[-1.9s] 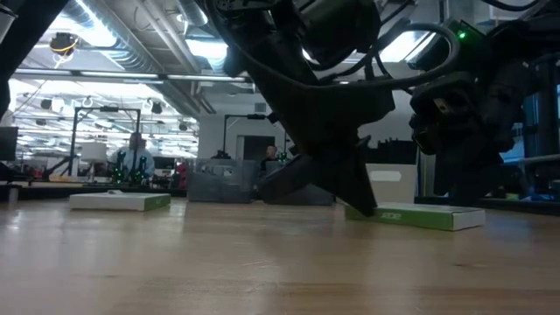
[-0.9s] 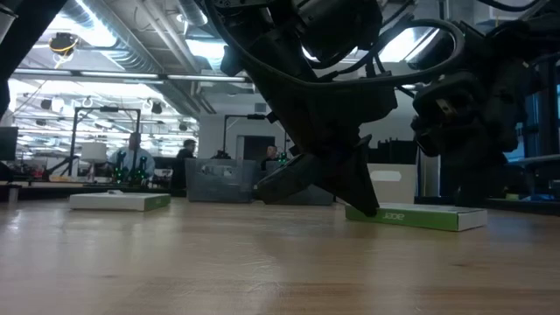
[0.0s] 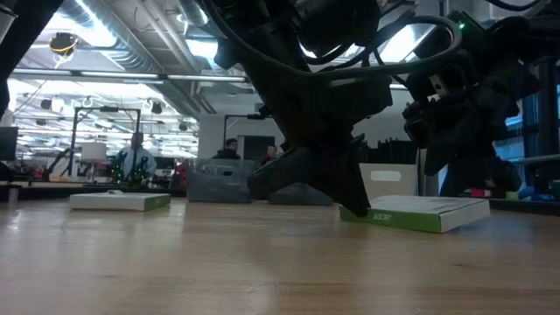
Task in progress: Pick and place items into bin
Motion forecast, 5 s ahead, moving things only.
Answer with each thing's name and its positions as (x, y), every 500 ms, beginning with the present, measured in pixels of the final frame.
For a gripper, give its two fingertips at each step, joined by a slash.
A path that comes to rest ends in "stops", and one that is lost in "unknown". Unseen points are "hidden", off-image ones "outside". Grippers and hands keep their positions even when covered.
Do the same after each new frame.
white and green Acer box: (415, 213) (410, 191) (412, 200) (415, 213) (415, 213) (415, 213) (411, 213) (411, 213) (413, 214) (421, 197) (396, 181)
robot's left gripper: (358, 230)/(358, 230) (357, 229)/(357, 229) (362, 229)/(362, 229) (362, 230)/(362, 230) (378, 223)/(378, 223) (384, 218)/(384, 219) (388, 223)/(388, 223) (392, 223)/(392, 223) (392, 225)/(392, 225) (389, 221)/(389, 221) (389, 219)/(389, 219)
robot's right gripper: (426, 182)/(440, 205) (424, 164)/(435, 191) (390, 118)/(397, 149) (403, 170)/(414, 191) (398, 181)/(408, 195) (443, 214)/(456, 220) (426, 211)/(440, 225) (416, 209)/(430, 226) (422, 198)/(436, 218) (443, 165)/(455, 193) (402, 140)/(410, 169)

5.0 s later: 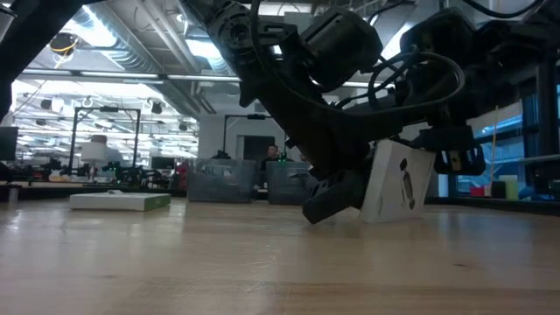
robot's left gripper: (389, 219)/(389, 219) (391, 219)/(391, 220) (401, 218)/(401, 218) (399, 215)/(400, 218) (387, 214)/(388, 220) (375, 211)/(376, 221) (316, 199)/(314, 209) (318, 90)/(321, 92) (321, 60)/(325, 59) stops
robot's right gripper: (402, 140)/(410, 169) (401, 141)/(408, 169) (405, 131)/(410, 162) (408, 128)/(412, 159) (414, 125)/(417, 156) (415, 124)/(419, 156) (416, 123)/(419, 155) (413, 120)/(416, 152) (410, 115)/(412, 147) (397, 72)/(390, 106) (406, 71)/(378, 85)

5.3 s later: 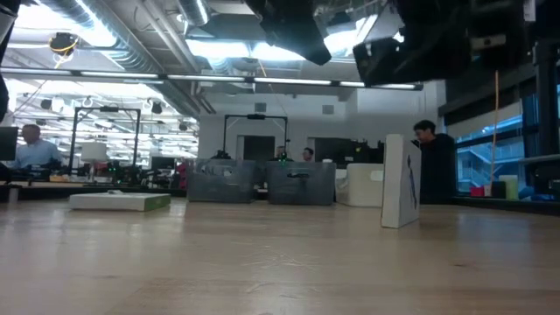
white and green Acer box: (402, 181) (402, 181) (402, 181) (394, 170) (380, 152) (367, 133) (363, 119) (370, 140) (383, 166) (385, 174) (382, 174)
robot's left gripper: (324, 62)/(328, 59) outside outside (233, 6)/outside (234, 8)/outside (234, 12)/(233, 0) (233, 13)/(233, 2) (232, 20)/(232, 9) (232, 21)/(232, 10) stops
robot's right gripper: (395, 90)/(367, 92) (424, 100)/(391, 97) (426, 142)/(392, 137) (423, 161)/(389, 155) (414, 185)/(395, 181) (385, 163)/(375, 160) (358, 120)/(355, 118) (363, 141)/(362, 139) (375, 171)/(374, 168) stops

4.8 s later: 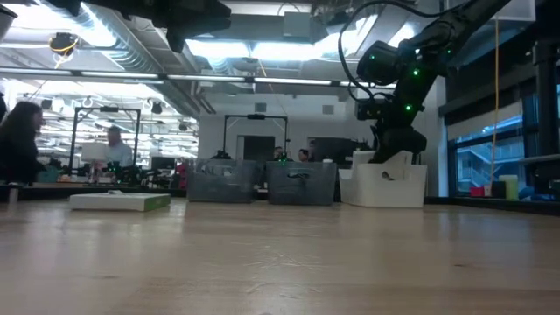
white and green Acer box: (120, 201) (120, 201) (120, 201) (120, 201) (120, 201) (120, 201) (135, 203) (148, 204) (150, 204) (153, 204) (166, 205)
robot's left gripper: (231, 25)/(231, 15) (231, 25)/(231, 15) (231, 26)/(231, 16) (230, 30)/(232, 21) (234, 54)/(235, 45) (165, 157)/(166, 156) (135, 199)/(135, 199) (201, 184)/(201, 183) (207, 149)/(207, 149) (154, 166)/(154, 167) (135, 206)/(135, 206)
robot's right gripper: (373, 172)/(371, 169) (373, 173)/(371, 168) (376, 164)/(373, 157) (370, 94)/(371, 97) (386, 50)/(379, 66) (390, 89)/(382, 105) (384, 79)/(375, 95) (383, 78)/(375, 94) (382, 75)/(373, 91) (380, 71)/(372, 87) (378, 67)/(370, 83)

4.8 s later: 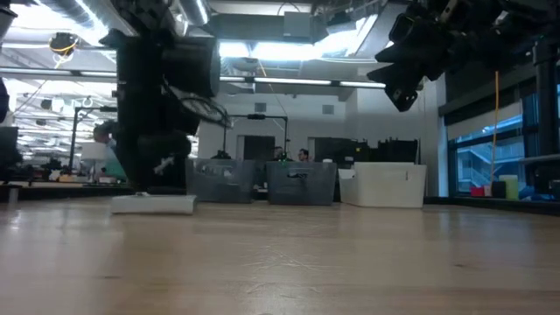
white and green Acer box: (154, 204) (185, 207) (213, 210) (231, 212) (250, 214) (254, 214) (251, 202) (258, 201) (274, 211) stops
robot's left gripper: (142, 193)/(142, 193) (137, 208)/(137, 209) (166, 210)/(167, 210) (212, 198)/(212, 198) (255, 169)/(255, 168) (212, 188)/(212, 187) (211, 213)/(211, 213) (207, 226)/(207, 226) (207, 226)/(207, 226) (210, 221)/(210, 221) (212, 198)/(212, 198)
robot's right gripper: (378, 67)/(370, 83) (378, 67)/(370, 83) (378, 67)/(370, 83) (378, 67)/(370, 83) (378, 67)/(370, 83) (378, 67)/(370, 83) (378, 67)/(370, 83) (378, 67)/(370, 83) (400, 122)/(389, 136) (371, 138)/(358, 151) (363, 127)/(353, 144)

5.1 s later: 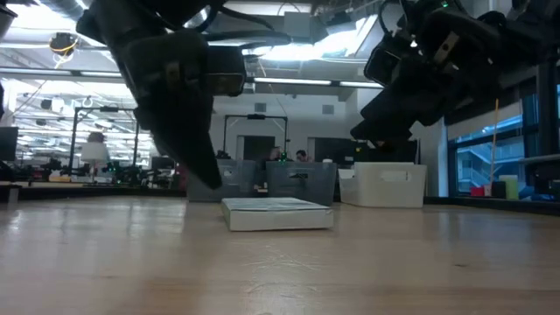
robot's left gripper: (218, 189)/(218, 189) (227, 188)/(227, 188) (226, 191)/(226, 191) (221, 217)/(221, 217) (211, 219)/(211, 219) (225, 199)/(225, 199) (232, 198)/(232, 198) (236, 207)/(236, 207) stops
robot's right gripper: (363, 126)/(353, 144) (359, 125)/(354, 147) (345, 132)/(345, 152) (344, 131)/(346, 152) (347, 138)/(349, 159) (350, 143)/(352, 163) (351, 146)/(354, 166) (348, 154)/(354, 175) (314, 194)/(324, 216) (311, 208)/(323, 229) (312, 213)/(325, 234)

